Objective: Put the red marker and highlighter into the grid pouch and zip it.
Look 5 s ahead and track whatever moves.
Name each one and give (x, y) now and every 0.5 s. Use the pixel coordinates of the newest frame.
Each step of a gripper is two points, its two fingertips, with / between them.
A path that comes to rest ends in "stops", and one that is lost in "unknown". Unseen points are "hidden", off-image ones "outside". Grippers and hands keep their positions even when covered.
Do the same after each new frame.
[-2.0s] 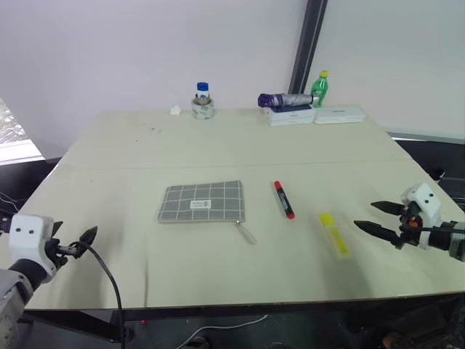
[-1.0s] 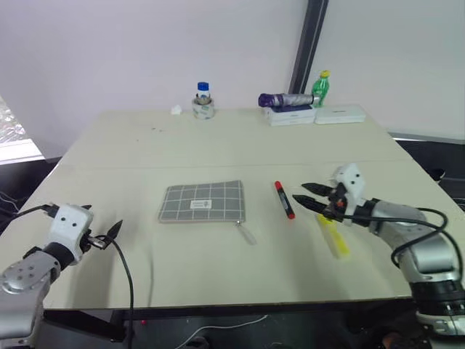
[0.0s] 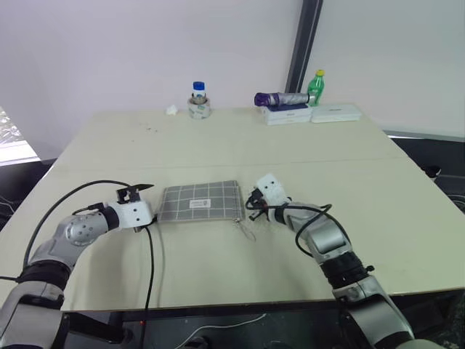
gray grid zipper pouch: (201, 201) (195, 200) (196, 196) (199, 191) (203, 176) (217, 183) (216, 182) (219, 179) stops
left gripper: (154, 185)/(161, 214) (162, 188)/(164, 219) (166, 192)/(169, 213) (170, 196)/(173, 204) (179, 190)/(182, 192) (193, 197)/(196, 198) (194, 198)/(197, 199) (196, 194)/(199, 195) (198, 190)/(201, 191) (193, 189)/(195, 190) (194, 192)/(196, 193)
right gripper: (248, 198)/(247, 202) (235, 196)/(233, 201) (239, 192)/(237, 197) (245, 187)/(243, 192) (280, 158)/(259, 177) (266, 159)/(245, 174) (243, 171)/(240, 174) (236, 179)/(230, 190) (229, 187)/(219, 206) (250, 190)/(241, 207) (269, 184)/(263, 196)

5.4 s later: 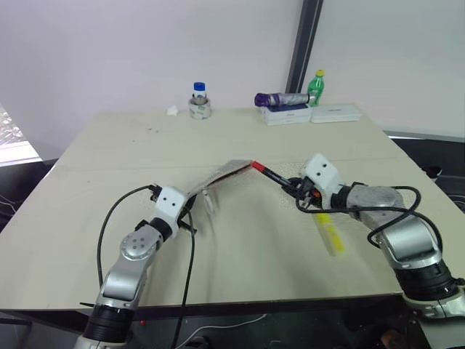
gray grid zipper pouch: (220, 177) (224, 178) (225, 177) (227, 179) (232, 187) (236, 195) (238, 195) (238, 190) (239, 187) (242, 188) (244, 188)
red and black marker: (273, 176) (270, 185) (268, 186) (265, 188) (259, 195) (252, 202) (246, 201) (245, 195) (245, 192) (248, 192) hidden
yellow highlighter: (331, 233) (331, 233) (331, 233) (331, 233) (331, 233) (331, 233) (332, 234) (333, 234) (334, 234) (314, 208) (290, 196)
left gripper: (195, 194)/(197, 196) (197, 195)/(200, 196) (201, 196)/(203, 197) (201, 196)/(203, 197) (208, 202)/(210, 205) (215, 209)/(217, 212) (217, 210)/(218, 213) (213, 206)/(216, 208) (212, 203)/(215, 205) stops
right gripper: (283, 180)/(280, 187) (282, 188)/(279, 194) (280, 188)/(276, 195) (279, 189)/(276, 196) (267, 195)/(265, 201) (255, 200)/(254, 205) (266, 206)/(262, 214) (310, 219)/(300, 232) (337, 230)/(325, 244) (322, 207)/(314, 219) (300, 195)/(294, 207)

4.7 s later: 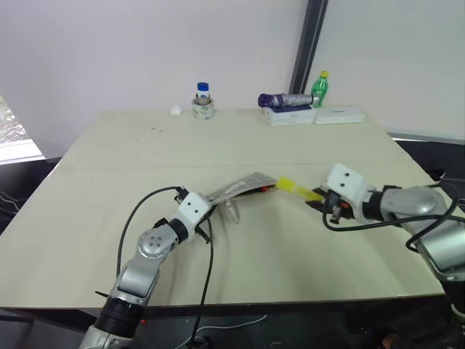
gray grid zipper pouch: (243, 188) (245, 188) (249, 194) (252, 201) (254, 208) (262, 186) (272, 173) (271, 175) (255, 179) (241, 186) (234, 198)
yellow highlighter: (302, 191) (283, 200) (280, 204) (277, 210) (273, 215) hidden hidden hidden hidden hidden hidden
left gripper: (214, 204)/(217, 205) (217, 204)/(219, 205) (224, 208)/(226, 210) (232, 212)/(233, 214) (240, 216)/(240, 219) (232, 198)/(235, 200) (248, 187)/(251, 190) (248, 188)/(251, 191) (230, 187)/(232, 189) (208, 189)/(213, 194) (160, 205)/(181, 220)
right gripper: (310, 190)/(304, 202) (293, 198)/(287, 210) (287, 202)/(282, 215) (280, 207)/(275, 221) (273, 212)/(269, 226) (283, 176)/(273, 202) (257, 183)/(245, 199) (254, 186)/(251, 190) (284, 178)/(280, 182) (310, 173)/(302, 180) (318, 182)/(299, 204)

